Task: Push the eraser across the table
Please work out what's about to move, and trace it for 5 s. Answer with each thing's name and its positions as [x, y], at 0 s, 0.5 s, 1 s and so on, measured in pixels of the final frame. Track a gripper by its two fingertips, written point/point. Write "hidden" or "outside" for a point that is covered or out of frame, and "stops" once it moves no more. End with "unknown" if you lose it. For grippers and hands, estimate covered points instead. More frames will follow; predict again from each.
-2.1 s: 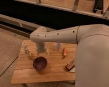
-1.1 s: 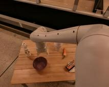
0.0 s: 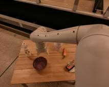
robot's right gripper: [38, 57]/[49, 56] [38, 57]/[49, 56] [38, 57]/[49, 56] [38, 57]/[49, 56] [41, 55]/[51, 55] [41, 54]/[51, 54] [41, 54]/[51, 54] [42, 54]/[52, 54] [47, 51]/[57, 52] [51, 53]/[60, 54] [53, 56]/[63, 57]

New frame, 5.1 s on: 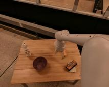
orange and black eraser: [71, 65] [71, 65] [71, 65] [71, 65] [71, 65] [72, 66] [74, 67] [75, 67] stops
white paper napkin: [72, 67] [72, 67] [72, 67] [72, 67] [72, 67] [72, 68] [74, 69] [75, 69] stops
robot's right gripper: [54, 56]/[64, 57] [58, 60]/[67, 61] [58, 60]/[67, 61] [60, 61]/[67, 62] [65, 62]/[66, 62] [68, 64]/[69, 64] [71, 65]/[72, 65] [73, 65]/[73, 65] [73, 66]/[74, 66] [72, 64]/[72, 64] [69, 63]/[70, 64]

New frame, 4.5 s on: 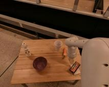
orange and black eraser: [75, 67] [75, 67] [76, 68] [82, 74] [84, 77] hidden hidden hidden hidden hidden hidden
white paper napkin: [75, 69] [75, 69] [76, 70] [82, 75] [85, 78] hidden hidden hidden hidden hidden hidden
robot's right gripper: [72, 64]/[72, 64] [69, 63]/[70, 64] [73, 67]/[74, 67] [80, 72]/[81, 72] [87, 79]/[88, 79] [90, 82]/[91, 82] [82, 66]/[83, 67] [71, 55]/[71, 55] [64, 50]/[67, 49] [61, 50]/[70, 48] [60, 51]/[71, 48]

